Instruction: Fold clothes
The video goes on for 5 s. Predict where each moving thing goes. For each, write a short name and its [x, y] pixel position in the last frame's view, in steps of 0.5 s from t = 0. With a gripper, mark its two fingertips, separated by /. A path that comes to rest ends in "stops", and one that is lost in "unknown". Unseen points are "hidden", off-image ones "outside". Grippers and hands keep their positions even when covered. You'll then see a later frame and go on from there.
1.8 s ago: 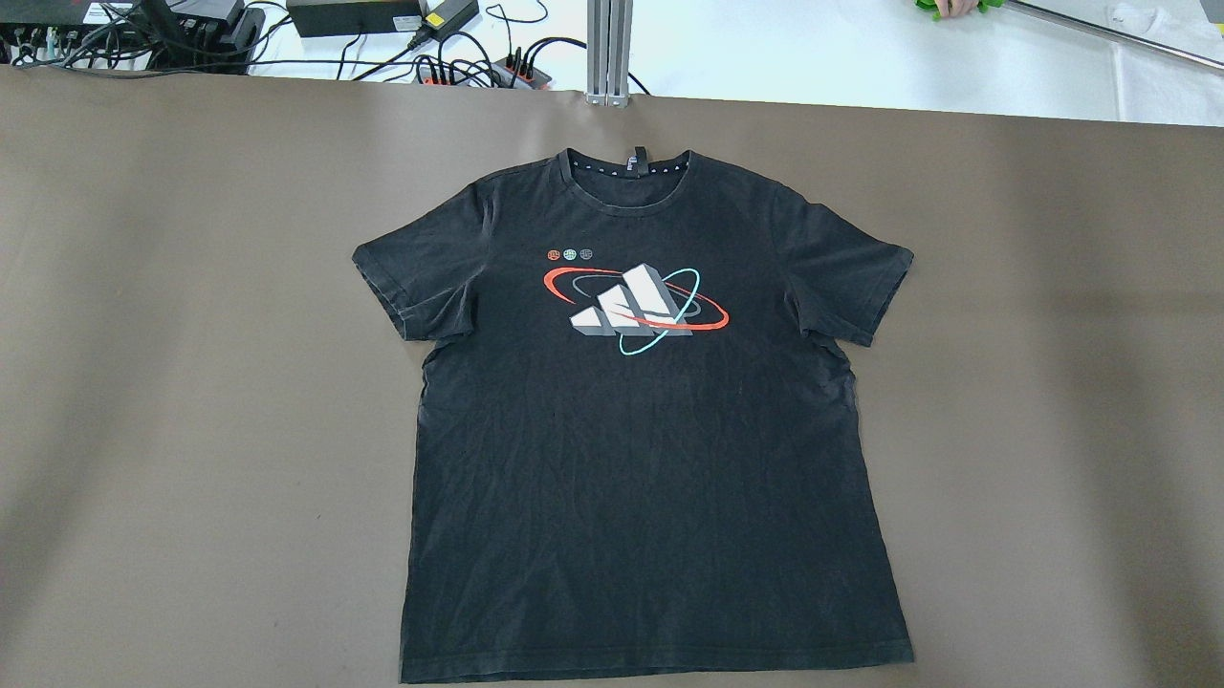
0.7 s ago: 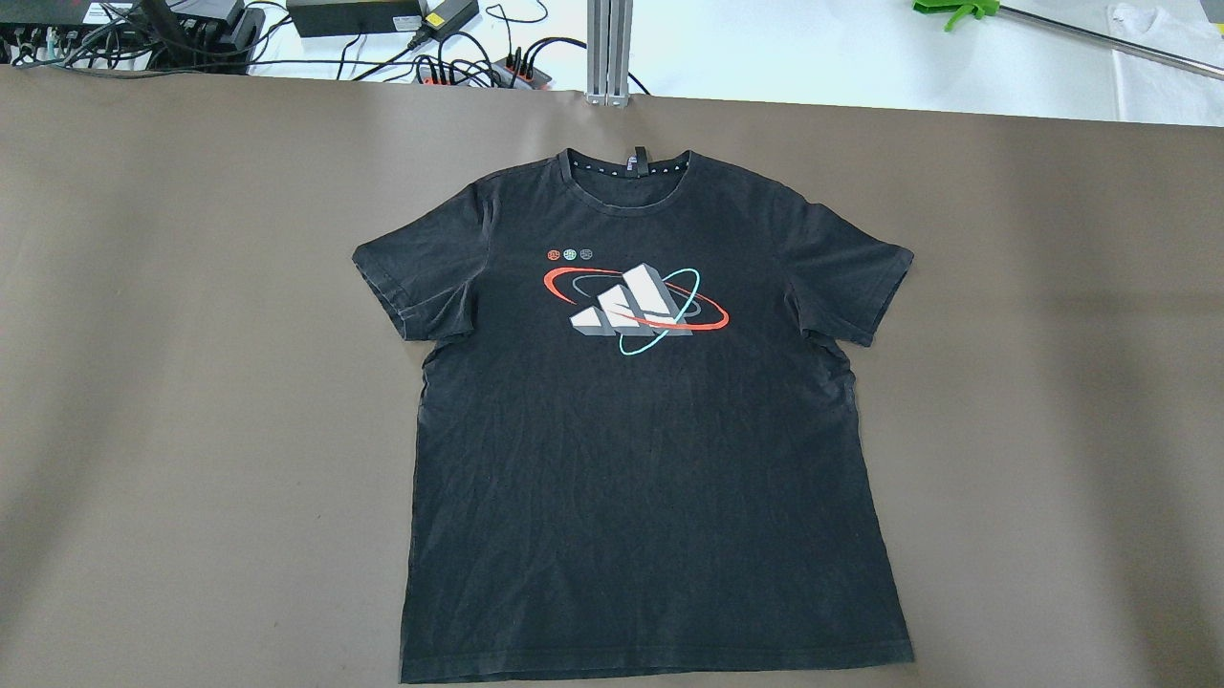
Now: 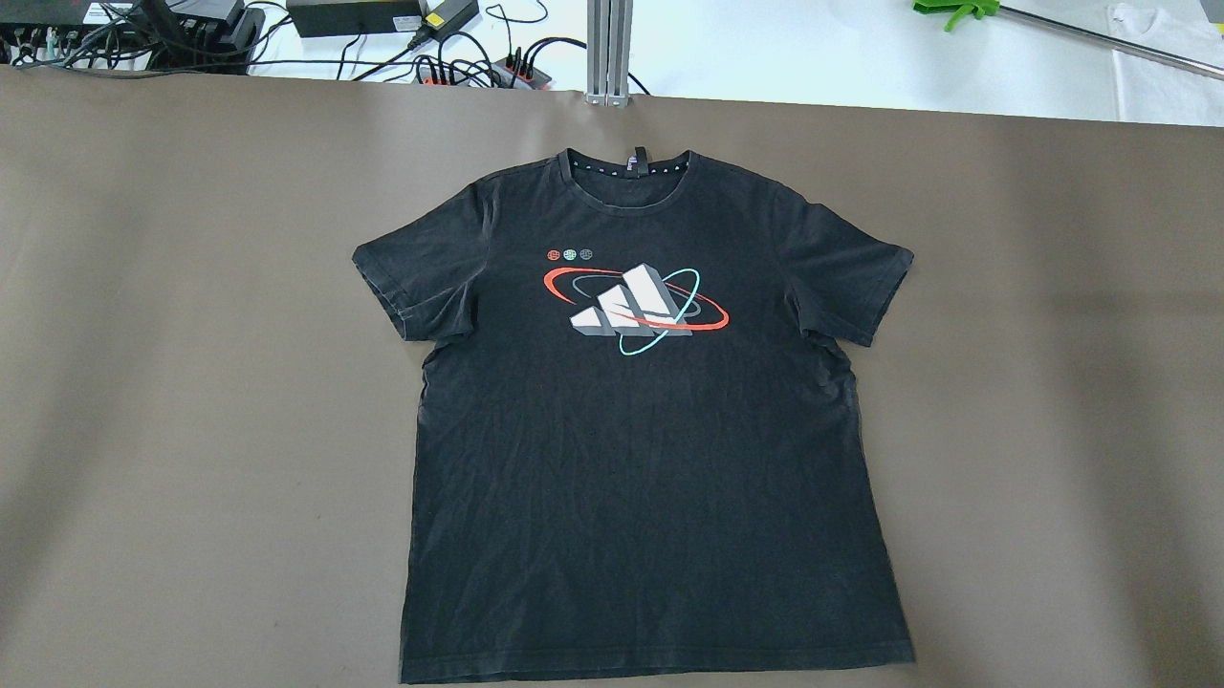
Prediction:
robot's left gripper: outside outside outside outside [40, 127]/[115, 140] [158, 129]/[224, 133] [240, 132]/[302, 133] [257, 133]/[320, 134] stops
robot's right gripper: outside outside outside outside [1188, 223]/outside [1053, 229]/[1115, 216] [942, 241]/[999, 231] [901, 246]/[957, 236] [881, 257]/[936, 247] [884, 265]/[936, 256] [896, 263]/[918, 259]

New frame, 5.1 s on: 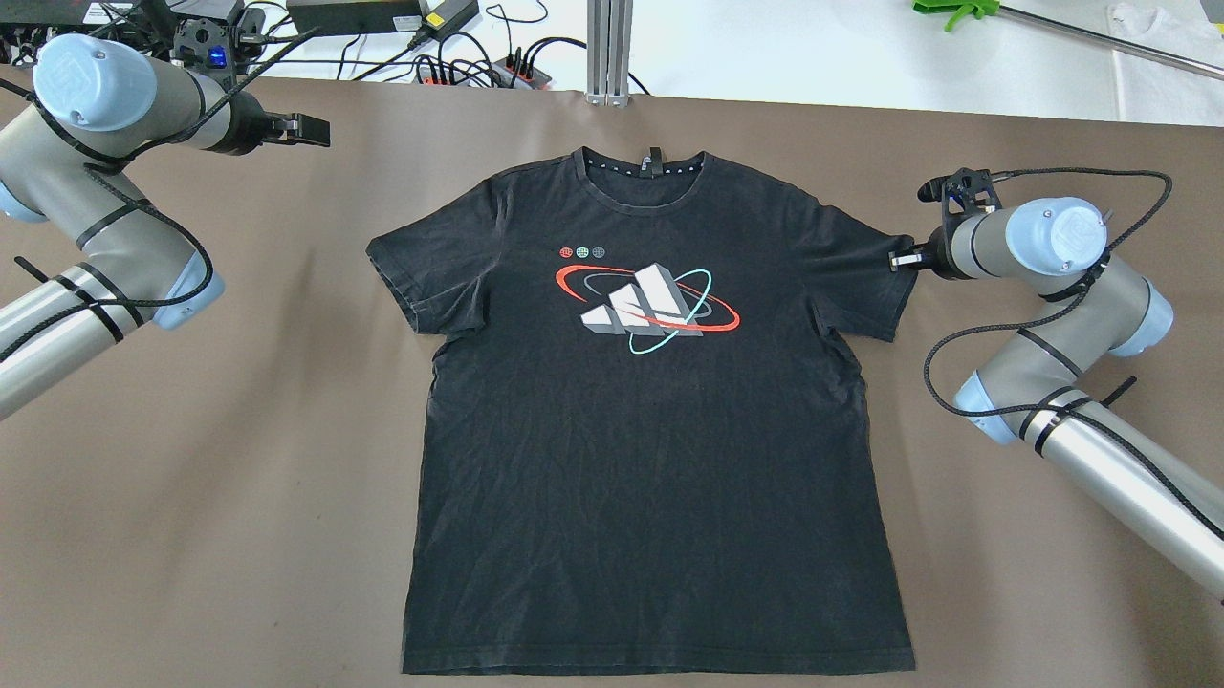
robot's left gripper: [265, 138]/[327, 140] [262, 139]/[324, 140] [261, 140]/[323, 141] [261, 141]/[323, 143] [264, 140]/[326, 142] [267, 140]/[329, 142] [272, 138]/[334, 140] [287, 146]/[348, 149] [326, 181]/[384, 185] [356, 227]/[413, 235] [361, 241]/[417, 250]
robot's right gripper: [899, 261]/[910, 259] [879, 241]/[880, 241] [831, 204]/[832, 204] [761, 233]/[762, 233] [734, 256]/[735, 256] [709, 242]/[710, 242] [708, 239]/[710, 238] [690, 234]/[727, 233] [706, 229]/[765, 229] [736, 227]/[795, 229] [739, 228]/[798, 230]

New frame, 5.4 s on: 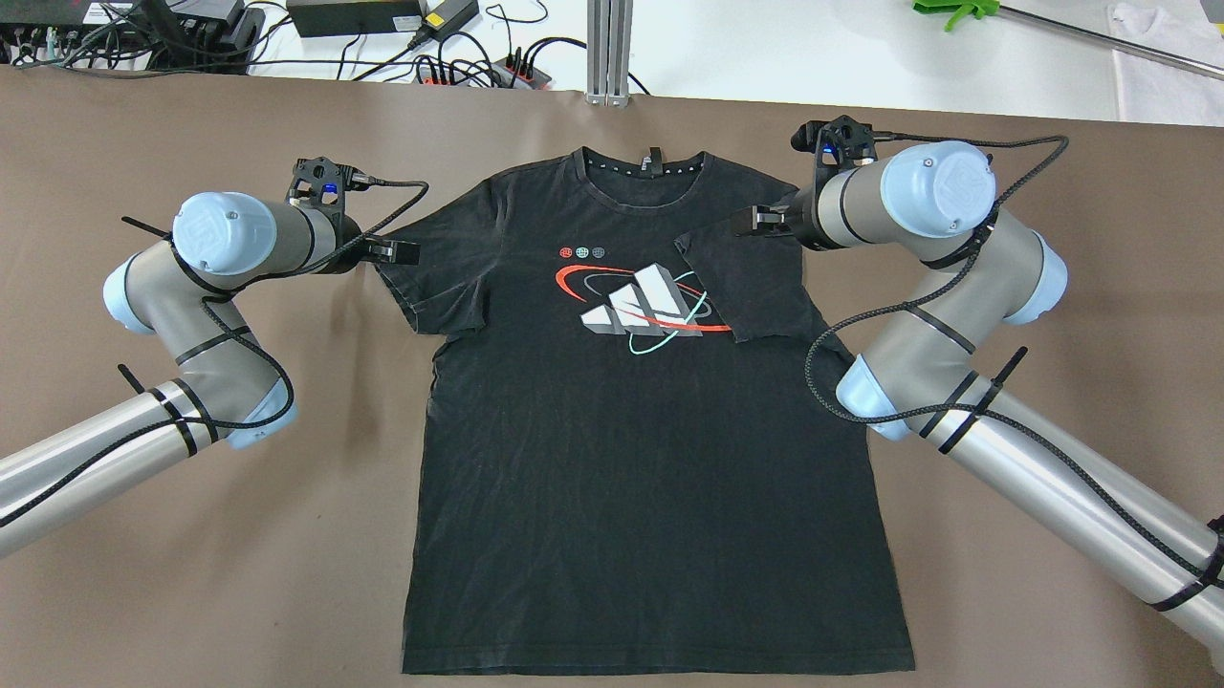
robot's left gripper: [359, 244]/[415, 253] [362, 246]/[412, 255] [384, 250]/[394, 252] [402, 240]/[404, 240] [430, 218]/[431, 218] [508, 218]/[510, 218] [579, 229]/[581, 229] [573, 229]/[575, 229] [555, 215]/[596, 209] [496, 213]/[562, 199] [412, 262]/[480, 246]
robot's right gripper: [739, 229]/[799, 230] [739, 229]/[798, 231] [739, 229]/[799, 231] [741, 231]/[801, 233] [746, 234]/[805, 235] [748, 236]/[808, 237] [751, 238]/[811, 239] [751, 239]/[811, 240] [750, 238]/[809, 239] [737, 251]/[797, 253] [774, 309]/[837, 313]

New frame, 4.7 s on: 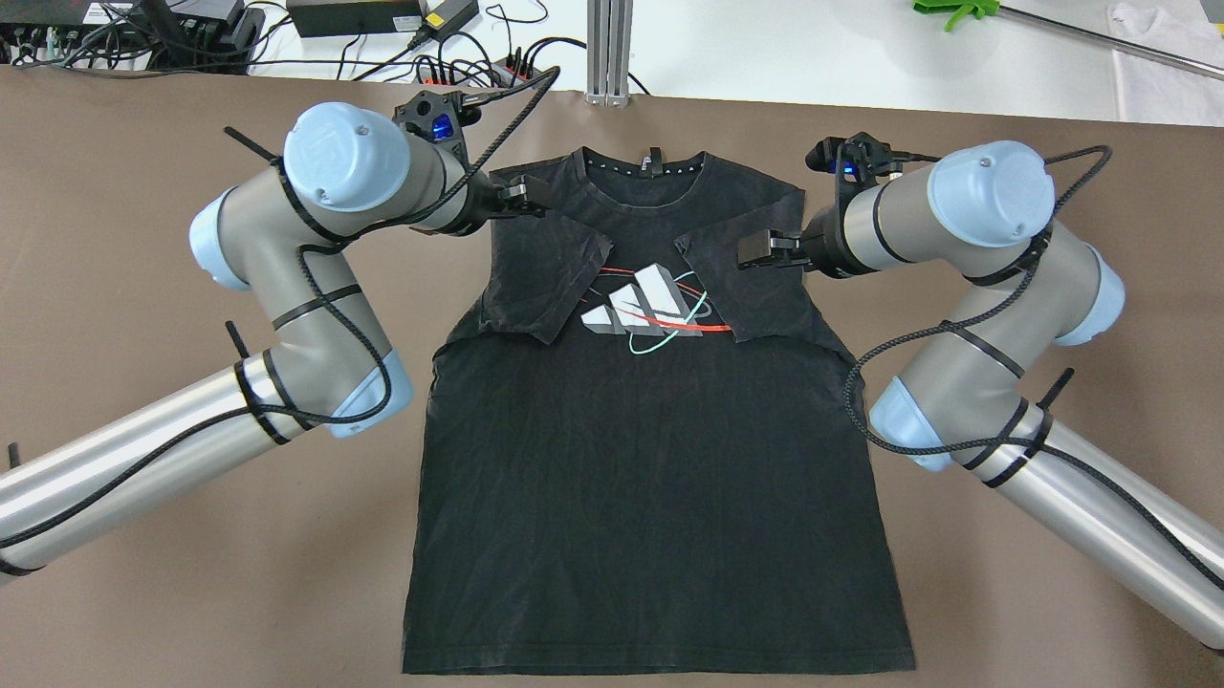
robot's left gripper: [471, 226]/[537, 211] [384, 280]/[453, 262] [362, 343]/[429, 320] [382, 410]/[447, 389] [376, 437]/[442, 418] [371, 437]/[438, 419] [364, 439]/[430, 421] [360, 440]/[427, 421] [358, 441]/[425, 422] [355, 442]/[422, 423] [357, 464]/[424, 446]
robot's right gripper: [742, 262]/[803, 265] [792, 337]/[853, 340] [862, 416]/[924, 426] [909, 509]/[967, 522] [885, 580]/[939, 584] [872, 601]/[922, 604] [860, 624]/[911, 627] [877, 639]/[928, 642] [878, 649]/[922, 651] [893, 651]/[897, 651] [884, 647]/[886, 647]

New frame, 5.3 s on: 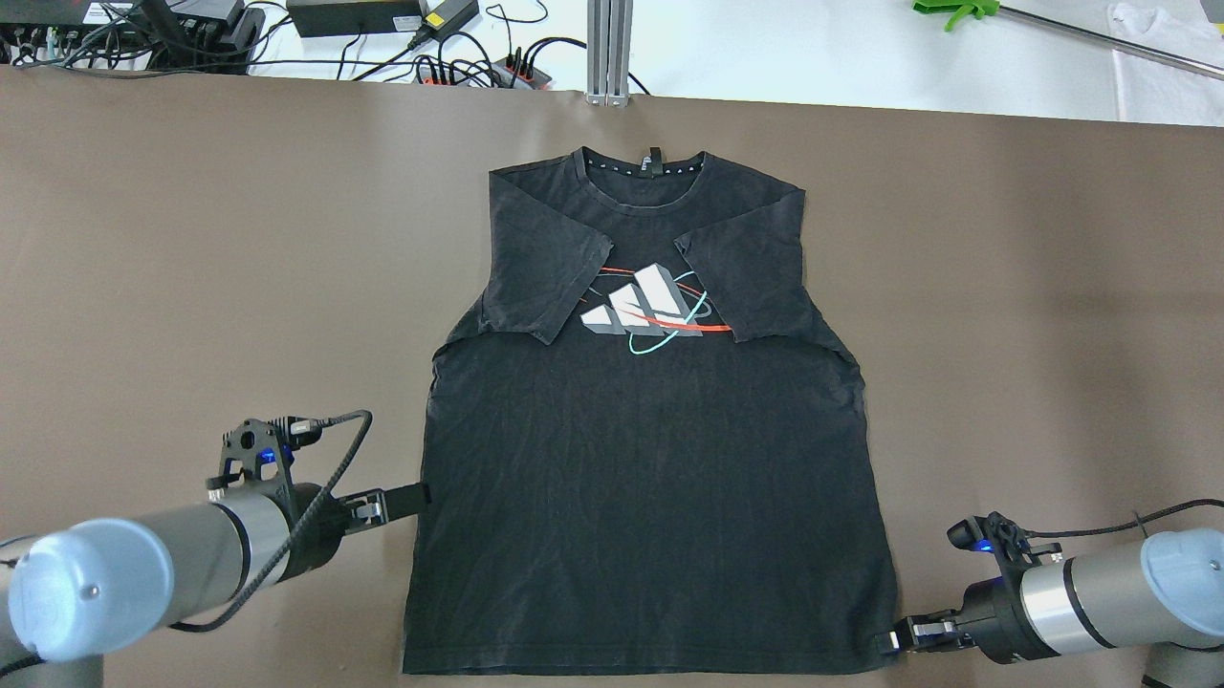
black printed T-shirt: [650, 428] [650, 428] [650, 428] [650, 428] [650, 428] [650, 428] [649, 428] [645, 430] [623, 461] [629, 510] [629, 525]
robot's left gripper: [360, 510]/[428, 495] [381, 613]/[450, 599] [389, 661]/[458, 650] [388, 664]/[457, 654] [393, 665]/[461, 655] [392, 664]/[458, 655] [428, 656]/[443, 654] [421, 637]/[424, 637] [363, 641]/[366, 640] outside outside
robot's right gripper: [880, 645]/[881, 645] [876, 643]/[877, 643] [874, 642]/[875, 642] [873, 641]/[874, 641] [873, 641]/[874, 641] [873, 641]/[874, 641] [873, 641]/[874, 641] [869, 642]/[870, 642] outside outside outside

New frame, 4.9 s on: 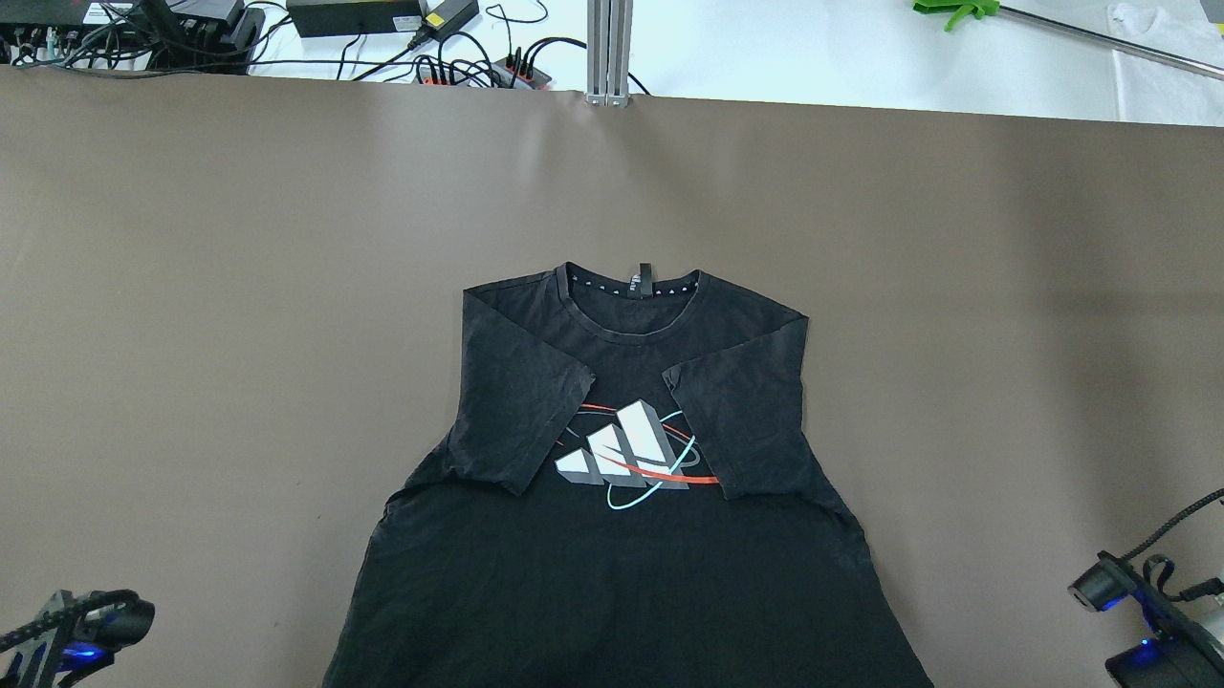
black printed T-shirt: [629, 527] [629, 517] [633, 504] [633, 474] [633, 443] [631, 432] [629, 422] [633, 411] [633, 407] stops
robot's left gripper: outside [370, 663]/[373, 662] [413, 550]/[415, 549] [395, 429]/[397, 428] [389, 403]/[391, 402] [403, 367]/[405, 366] [390, 333]/[392, 332] [409, 311]/[411, 309] [419, 304]/[421, 303] [415, 298]/[417, 297] [402, 282]/[404, 281]
robot's right gripper: outside [926, 665]/[927, 665] [912, 566]/[912, 566] [913, 501]/[914, 502] [909, 453]/[909, 454] [879, 396]/[880, 397] [894, 363]/[895, 364] [898, 338]/[899, 339] [863, 306]/[863, 306] [863, 295]/[865, 295] [867, 290]/[868, 290]

